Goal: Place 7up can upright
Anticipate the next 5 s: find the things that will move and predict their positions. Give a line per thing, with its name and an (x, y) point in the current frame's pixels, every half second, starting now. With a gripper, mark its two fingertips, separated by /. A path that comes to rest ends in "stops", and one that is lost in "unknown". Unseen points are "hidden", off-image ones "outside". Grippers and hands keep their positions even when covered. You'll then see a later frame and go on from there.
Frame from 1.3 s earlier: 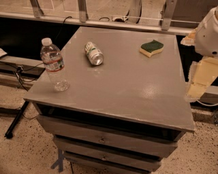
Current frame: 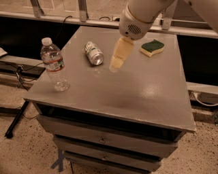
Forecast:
green and silver 7up can: (94, 53) (94, 53) (94, 53) (94, 53) (94, 53) (94, 53) (94, 53) (95, 49) (98, 41) (99, 34) (109, 34)
robot gripper with yellow fingers: (113, 69)/(125, 33) (91, 57)/(107, 29) (79, 48)/(102, 27) (79, 51)/(108, 32) (81, 55)/(113, 38) (80, 58)/(109, 44) (82, 57)/(99, 49) (85, 52)/(100, 43) (87, 43)/(101, 35) (88, 34)/(98, 27) (99, 33)/(106, 26)

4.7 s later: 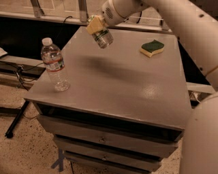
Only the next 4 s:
green and silver 7up can: (100, 32) (114, 36) (128, 43) (136, 52) (140, 59) (142, 61) (143, 62) stops
robot gripper with yellow fingers: (88, 31)/(96, 24) (105, 35)/(110, 27) (120, 44)/(124, 34) (129, 54)/(132, 43) (133, 61)/(137, 50) (135, 63)/(139, 52) (137, 64)/(142, 54) (144, 69)/(151, 51) (166, 77)/(176, 43)

